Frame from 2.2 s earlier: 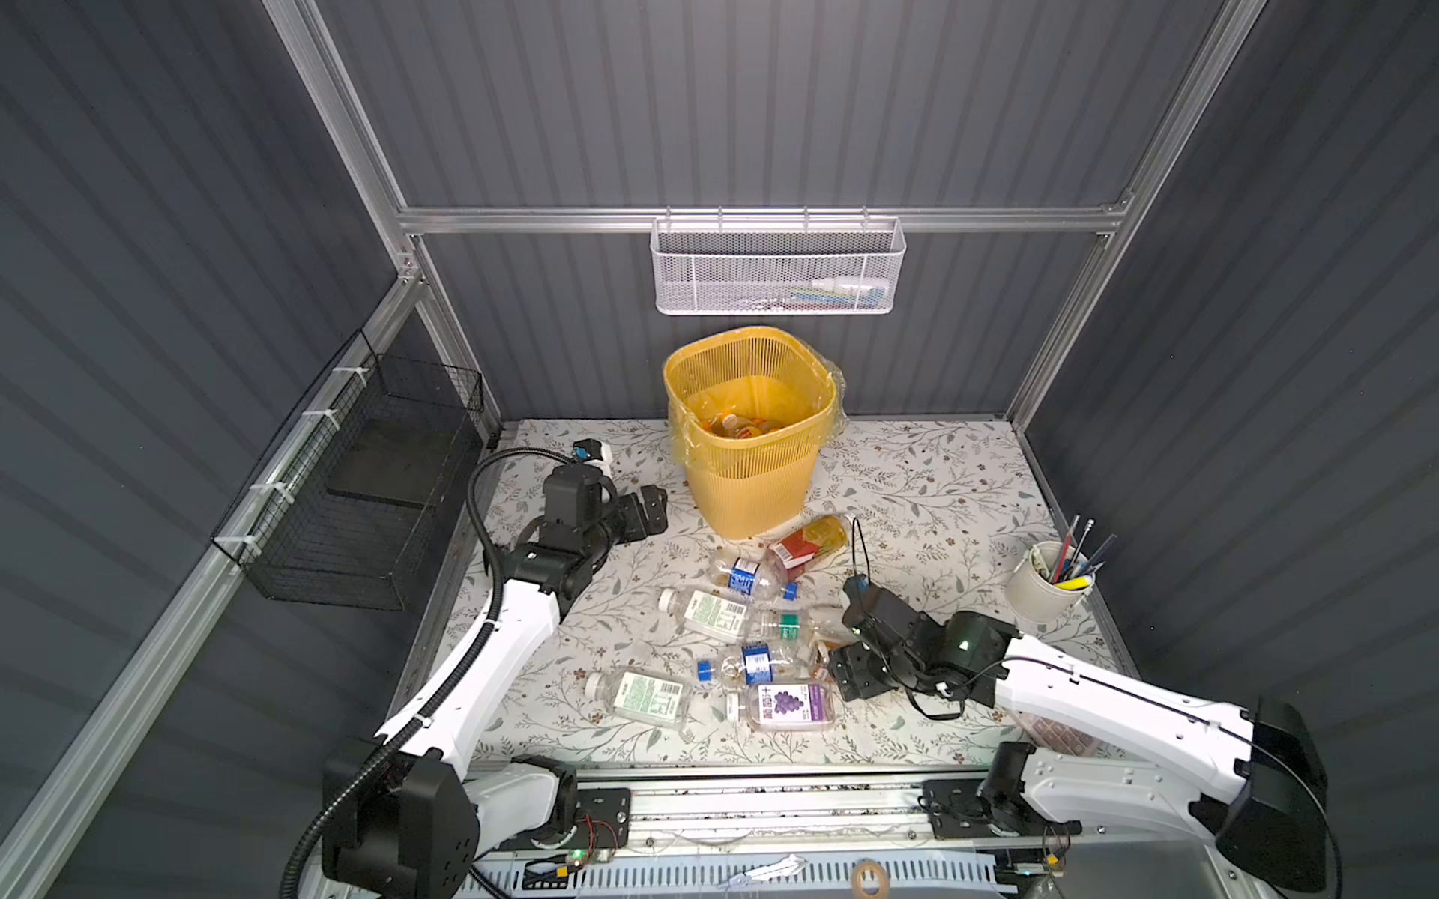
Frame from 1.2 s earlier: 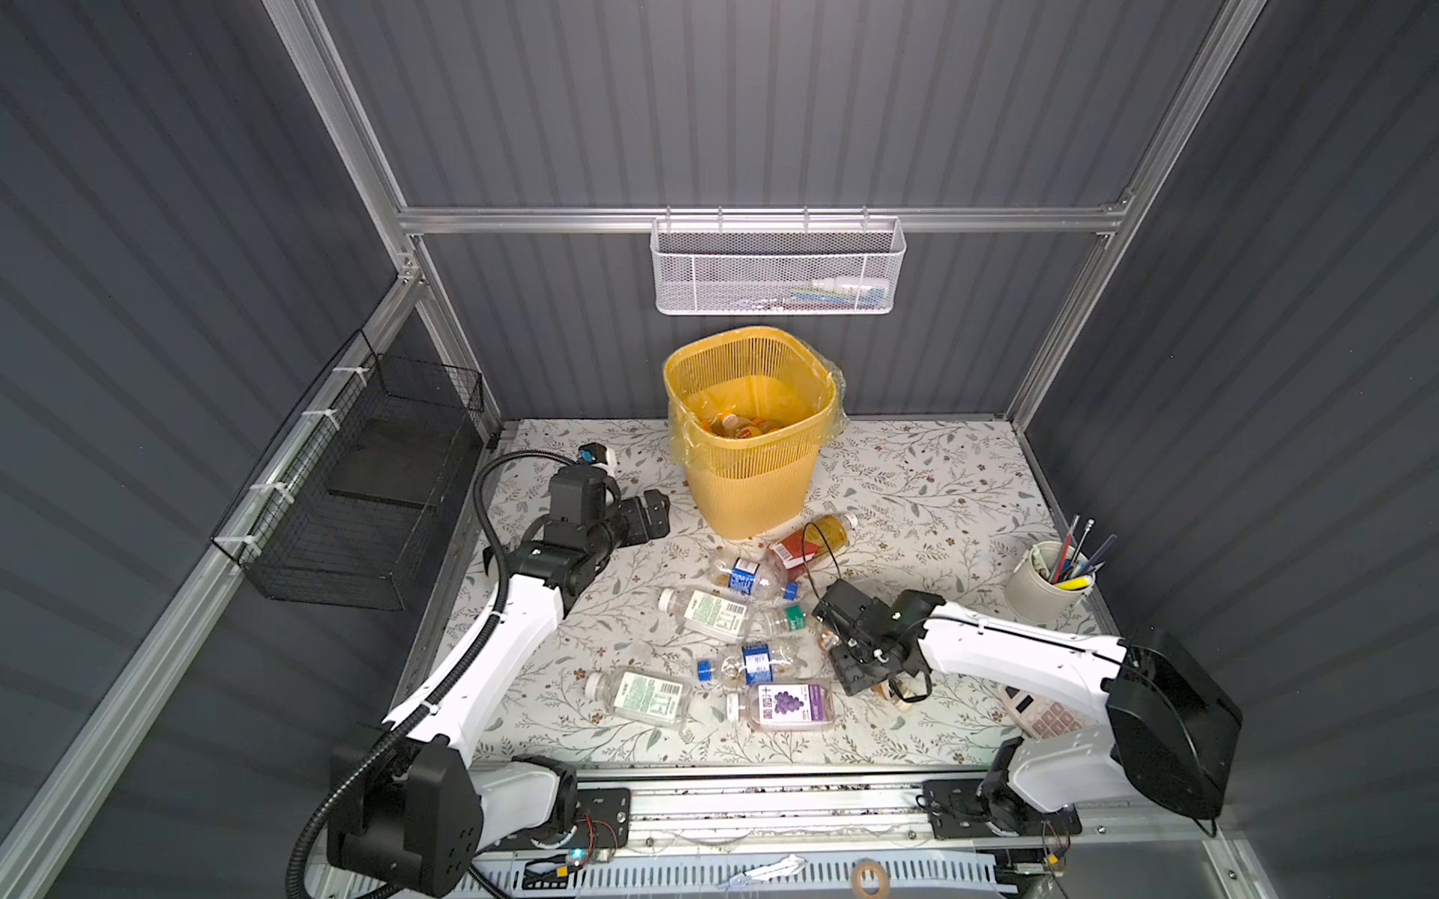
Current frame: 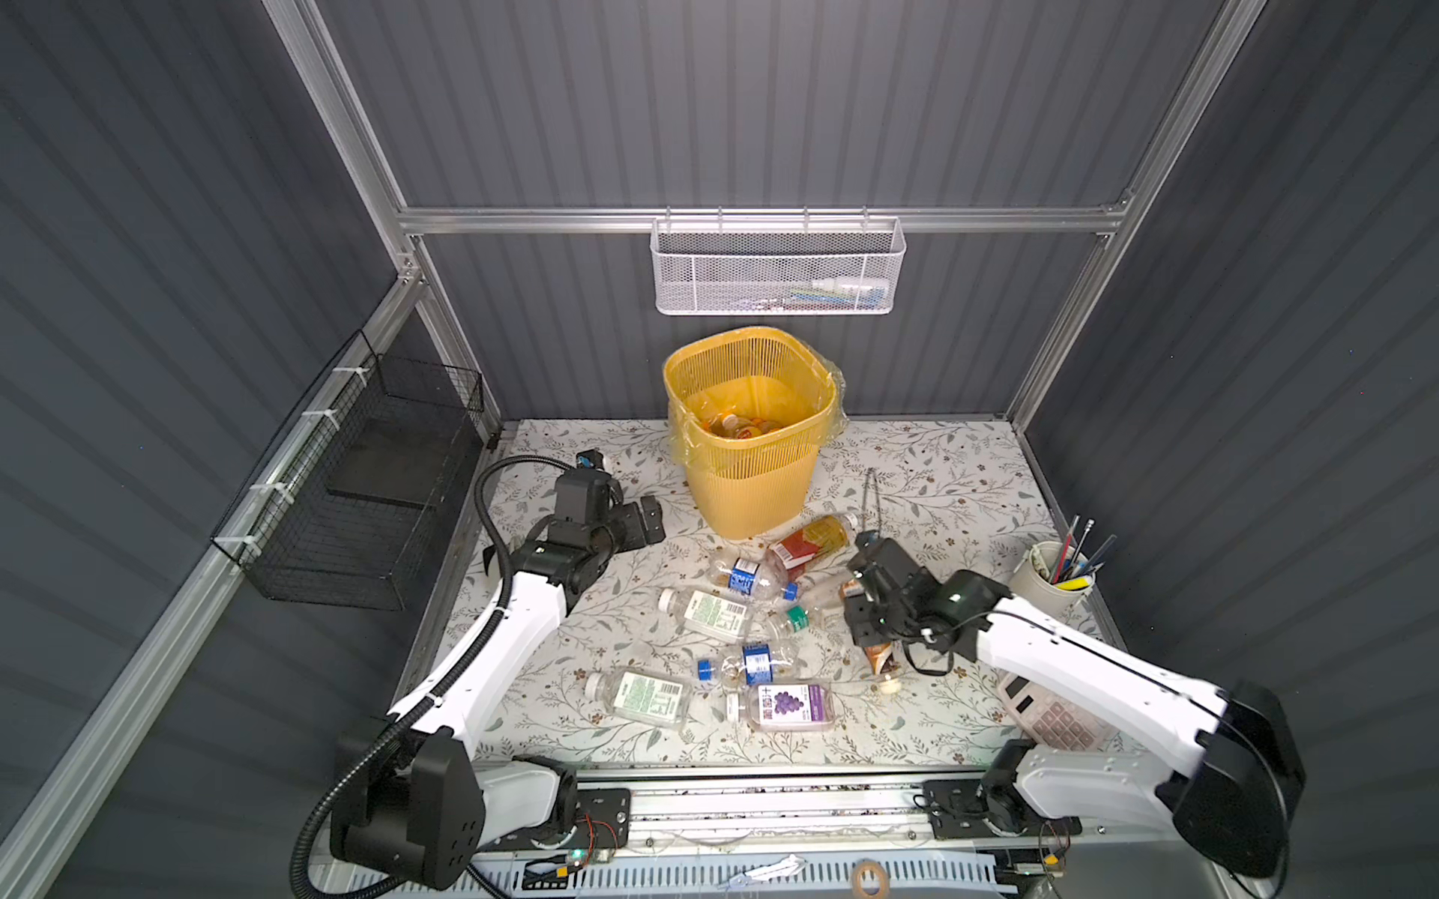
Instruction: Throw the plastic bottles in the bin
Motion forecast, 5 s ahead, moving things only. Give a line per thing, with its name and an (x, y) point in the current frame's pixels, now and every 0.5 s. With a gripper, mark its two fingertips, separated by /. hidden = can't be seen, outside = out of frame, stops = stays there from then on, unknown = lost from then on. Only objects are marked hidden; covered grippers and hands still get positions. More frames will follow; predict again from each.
brown-label bottle: (870, 636) (857, 423) (773, 379) (730, 419) stops
clear bottle with green cap: (834, 596) (834, 596) (834, 596) (834, 596) (834, 596) (833, 595) (836, 593) (860, 589) (873, 558) (818, 485) (763, 412)
left gripper: (656, 501)/(663, 537) (653, 506)/(660, 540) (649, 508)/(656, 543) (664, 515)/(669, 553) (697, 530)/(695, 572) (708, 539)/(704, 581) (703, 542)/(699, 584) stops
right gripper: (848, 609)/(863, 647) (844, 396)/(863, 435) (838, 328)/(858, 360) (865, 408)/(881, 435) (867, 517)/(885, 546) (832, 561)/(858, 596) (821, 570)/(854, 610) (837, 570)/(870, 607) (860, 538)/(890, 573) (830, 450)/(856, 484) (801, 362)/(821, 394)

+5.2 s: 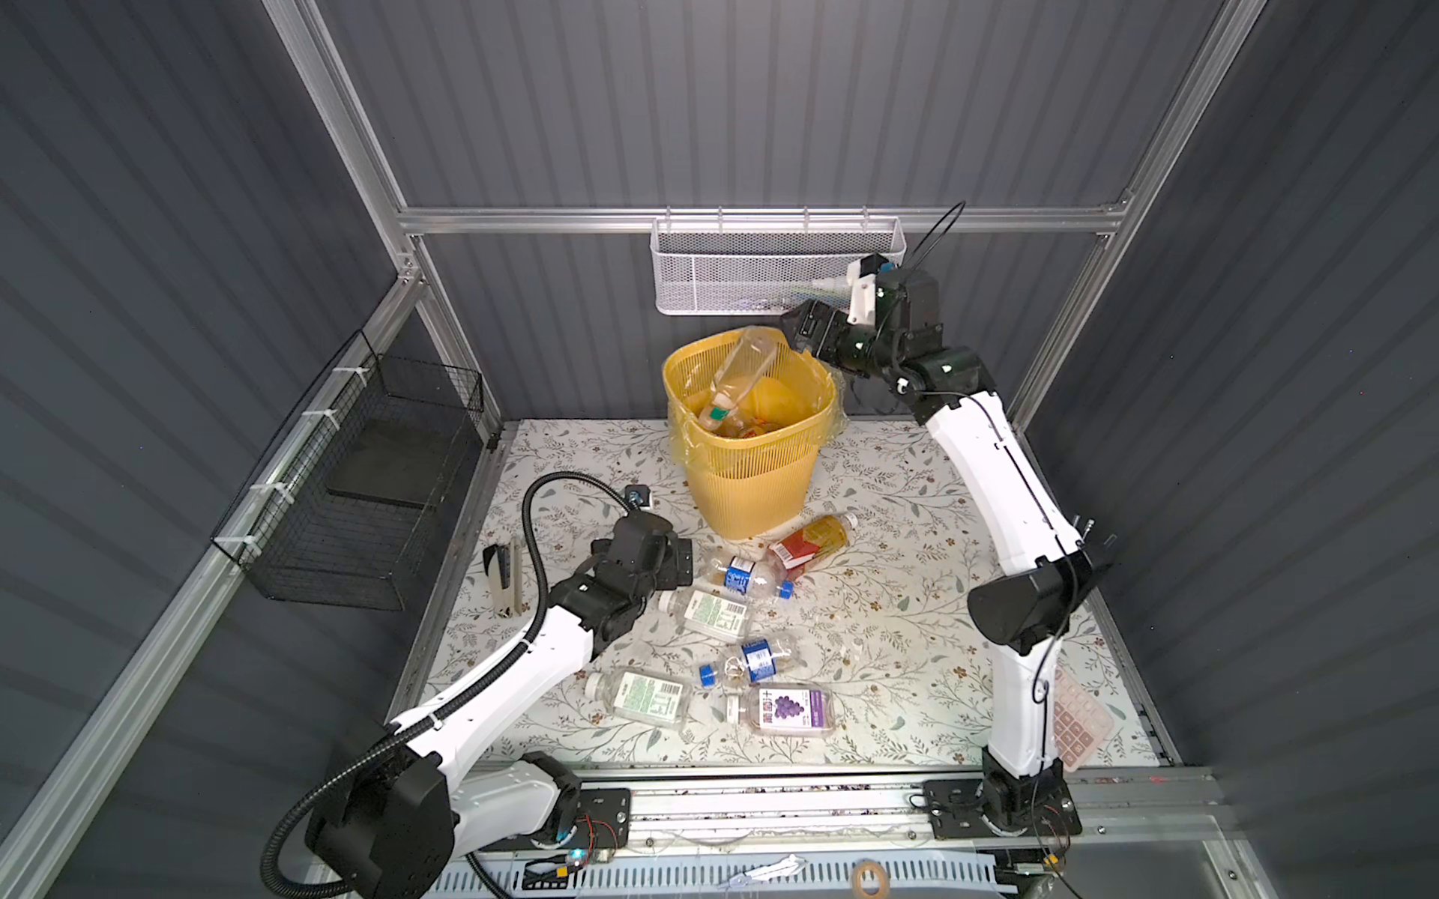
clear bottle with green cap: (737, 378) (745, 407) (744, 420) stops
green-label bottle with white cap: (638, 694) (638, 694) (638, 694) (638, 694) (638, 694) (638, 694) (637, 684) (630, 531) (657, 446) (701, 431) (745, 416)
left gripper: (693, 542)/(690, 584) (685, 539)/(688, 582) (676, 545)/(682, 580) (644, 616)/(628, 654) (642, 676)/(618, 715) (652, 694)/(632, 736) (654, 675)/(638, 717) (654, 520)/(657, 556) (658, 442)/(669, 478) (662, 435)/(674, 474) (667, 428)/(678, 470)
right gripper: (787, 321)/(805, 353) (866, 395)/(876, 427) (915, 485)/(924, 515) (919, 512)/(935, 543) (926, 524)/(954, 563) (933, 531)/(965, 575) (935, 530)/(965, 576) (935, 528)/(963, 577) (925, 530)/(953, 579) (909, 534)/(938, 582) (893, 537)/(924, 584)

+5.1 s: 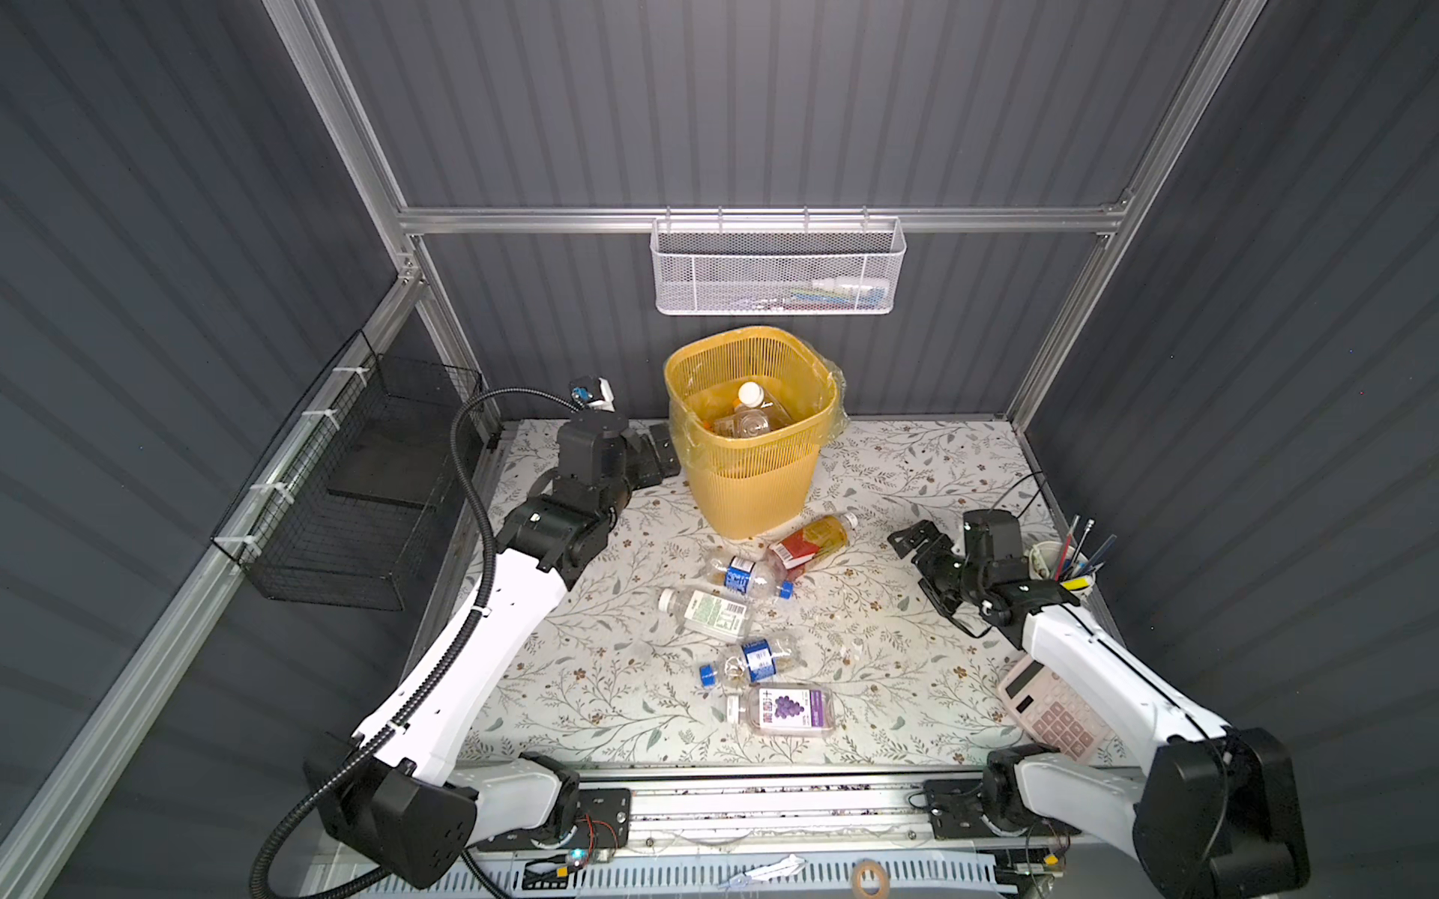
red-label amber bottle: (809, 544) (809, 544) (809, 544) (829, 550) (856, 558) (869, 554) (899, 512) (913, 411) (798, 373) (706, 384) (706, 384)
left gripper: (668, 427)/(679, 470) (669, 465)/(676, 508) (670, 504)/(673, 547) (671, 520)/(673, 563) (673, 521)/(675, 564) (673, 522)/(674, 564) (667, 524)/(672, 566) (661, 531)/(671, 569) (656, 534)/(670, 570) (660, 536)/(673, 572) (678, 548)/(688, 584)
right gripper: (890, 537)/(922, 584) (850, 532)/(882, 578) (810, 526)/(843, 571) (814, 529)/(849, 572) (840, 538)/(879, 575) (846, 532)/(891, 568) (884, 496)/(919, 533) (903, 397)/(930, 438) (856, 341)/(879, 376) (838, 368)/(862, 399) (881, 459)/(906, 492)

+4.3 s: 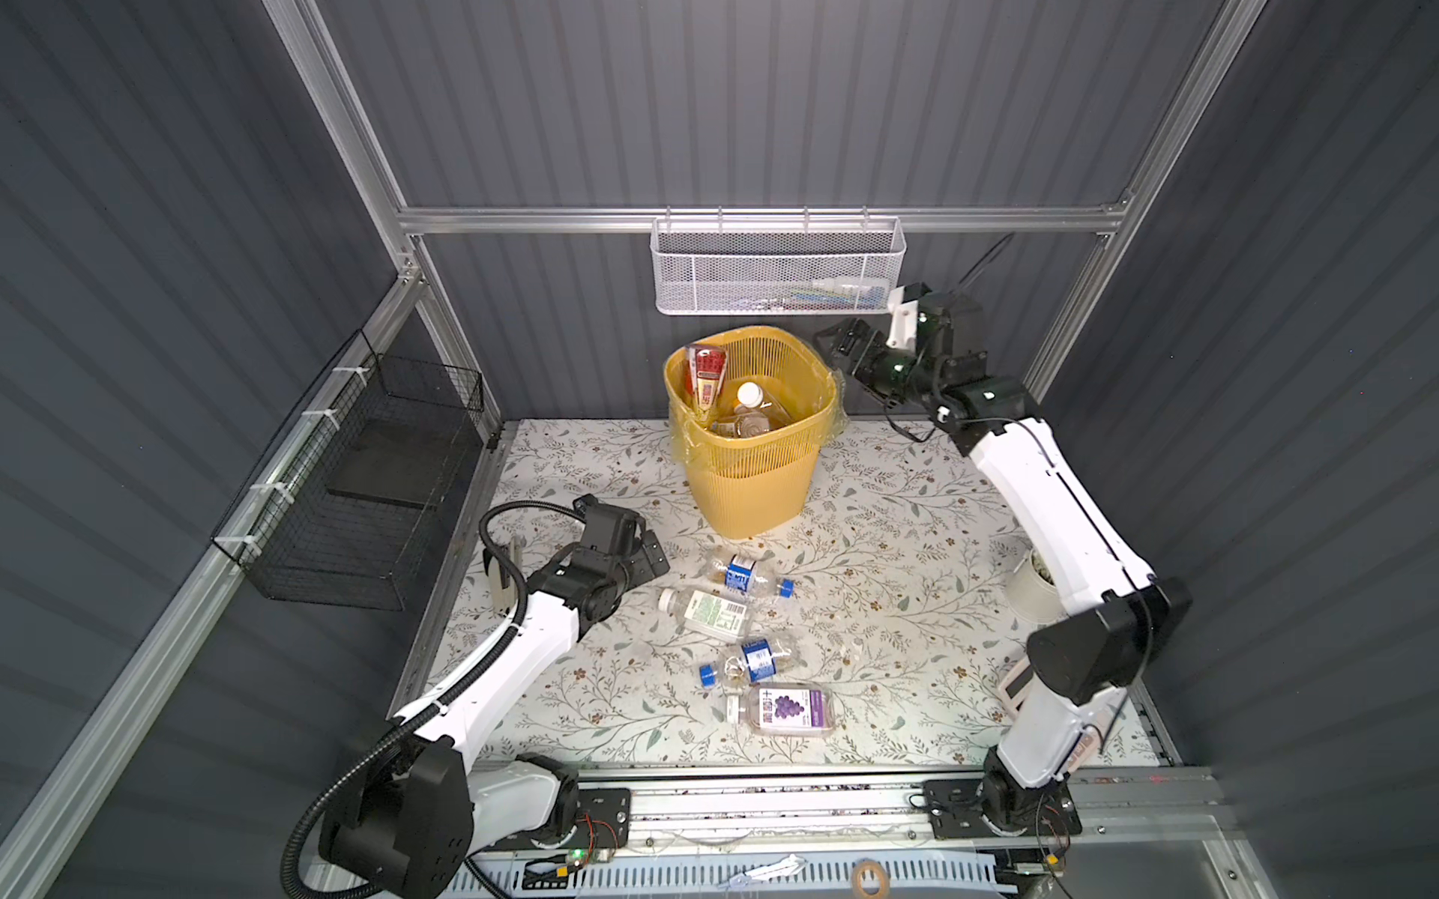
grape-label bottle: (782, 710) (782, 710) (782, 710) (782, 710) (782, 710) (782, 710) (788, 690) (800, 636) (787, 438) (764, 339) hidden
left gripper: (654, 533)/(668, 569) (672, 544)/(683, 580) (697, 559)/(703, 596) (753, 600)/(745, 637) (807, 681)/(775, 707) (813, 729)/(771, 742) (814, 706)/(775, 722) (815, 644)/(784, 668) (774, 432)/(810, 457) (751, 339)/(787, 344) (747, 333)/(749, 382)
right gripper: (823, 337)/(848, 369) (867, 428)/(891, 461) (899, 505)/(926, 540) (894, 521)/(925, 564) (909, 527)/(938, 574) (913, 533)/(941, 580) (918, 537)/(945, 585) (924, 541)/(951, 591) (924, 535)/(947, 584) stops

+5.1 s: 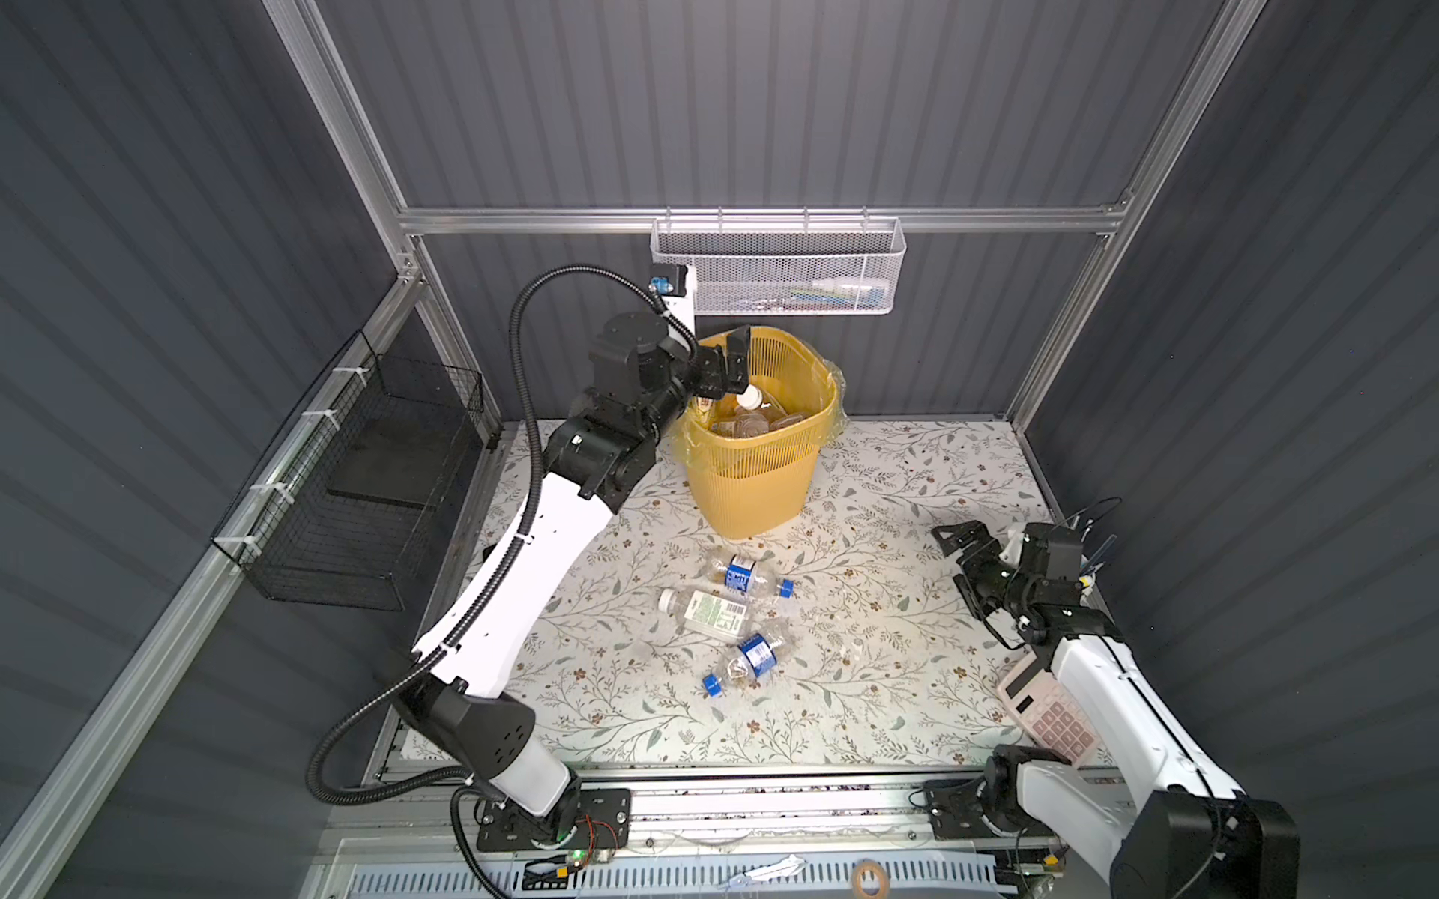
blue-label water bottle: (753, 659) (753, 659) (753, 659) (753, 659) (756, 665) (759, 623) (764, 474) (760, 341) (762, 400) stops
left gripper: (747, 333)/(744, 387) (713, 438)/(713, 485) (740, 533)/(728, 574) (798, 668)/(764, 694) (792, 680)/(760, 707) (784, 633)/(764, 659) (748, 479)/(780, 500) (747, 354)/(778, 363) (779, 370)/(775, 414) (728, 405)/(729, 455) (666, 492)/(677, 531)
right gripper: (933, 530)/(956, 580) (931, 528)/(956, 578) (917, 530)/(942, 578) (917, 528)/(942, 578) (920, 531)/(944, 580) (921, 534)/(945, 582) (925, 533)/(949, 582) (933, 531)/(956, 580) (938, 533)/(962, 582) (927, 531)/(951, 573) (863, 536)/(883, 567)

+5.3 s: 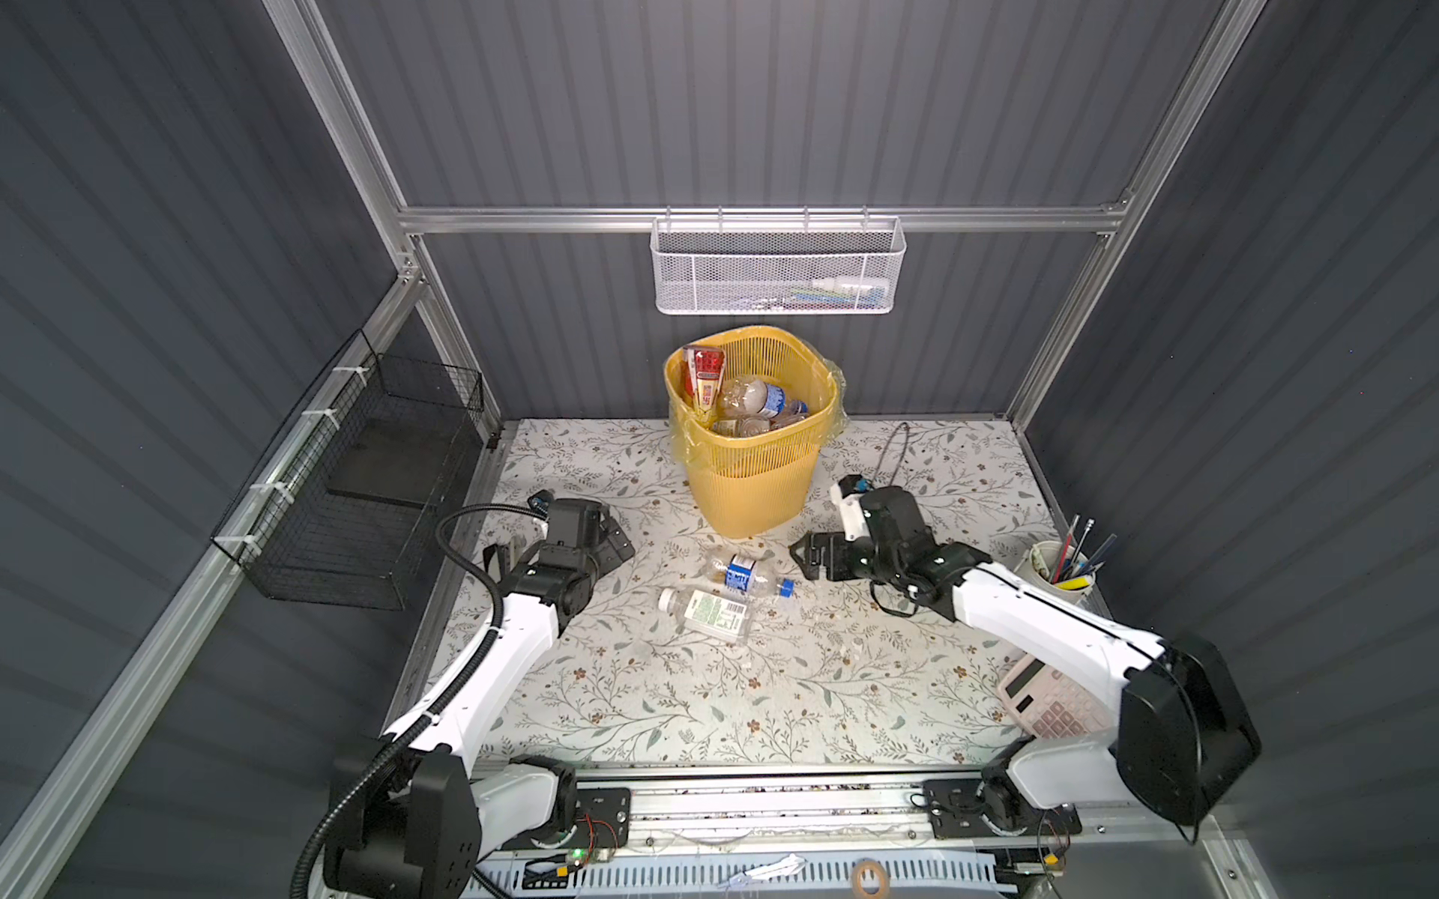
blue-label water bottle: (747, 575) (748, 577) (750, 579) (778, 600) (827, 603) (825, 606) (848, 561) (887, 368) (805, 365) (793, 374) (794, 378)
left gripper: (616, 521)/(634, 553) (619, 531)/(637, 562) (623, 536)/(641, 568) (625, 539)/(643, 571) (627, 538)/(645, 569) (623, 541)/(643, 572) (623, 542)/(643, 573) (648, 547)/(665, 583) (672, 562)/(683, 592) (697, 577)/(683, 612) (715, 587)/(684, 627)
right gripper: (791, 548)/(807, 578) (770, 559)/(781, 589) (760, 565)/(766, 596) (782, 587)/(785, 618) (817, 593)/(819, 629) (799, 591)/(813, 625) (825, 549)/(837, 584) (861, 368)/(876, 414) (790, 353)/(800, 387) (840, 415)/(844, 449) (895, 479)/(895, 515)

